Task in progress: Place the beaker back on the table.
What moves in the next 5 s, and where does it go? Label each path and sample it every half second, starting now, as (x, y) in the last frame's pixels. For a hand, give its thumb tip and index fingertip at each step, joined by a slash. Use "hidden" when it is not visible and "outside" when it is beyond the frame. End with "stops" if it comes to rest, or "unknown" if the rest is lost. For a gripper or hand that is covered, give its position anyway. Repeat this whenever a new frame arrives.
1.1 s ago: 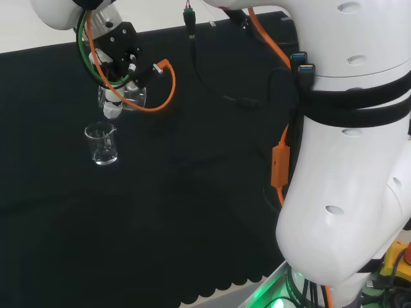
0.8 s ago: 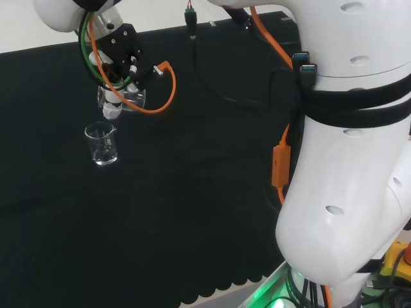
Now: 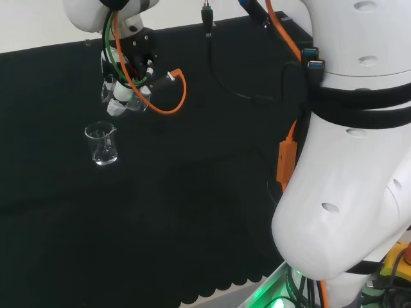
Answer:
clear glass beaker: (126, 96) (128, 96) (134, 97) (140, 100) (142, 104) (143, 108) (145, 111) (148, 114) (150, 116) (147, 118) (145, 119)
white robot hand: (113, 113)/(110, 87) (115, 113)/(112, 87) (119, 111)/(119, 87) (124, 112)/(126, 89) (125, 114)/(129, 92) (127, 117)/(131, 95) (129, 119)/(134, 98) (133, 121)/(139, 100) (135, 123)/(141, 102) (132, 125)/(138, 103) (129, 126)/(136, 105)

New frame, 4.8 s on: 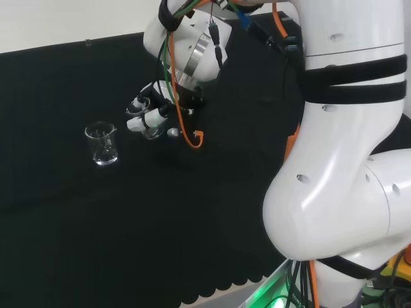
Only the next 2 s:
white robot hand: (129, 126)/(136, 105) (130, 127)/(136, 106) (130, 125)/(133, 101) (131, 121)/(132, 96) (134, 116)/(135, 89)

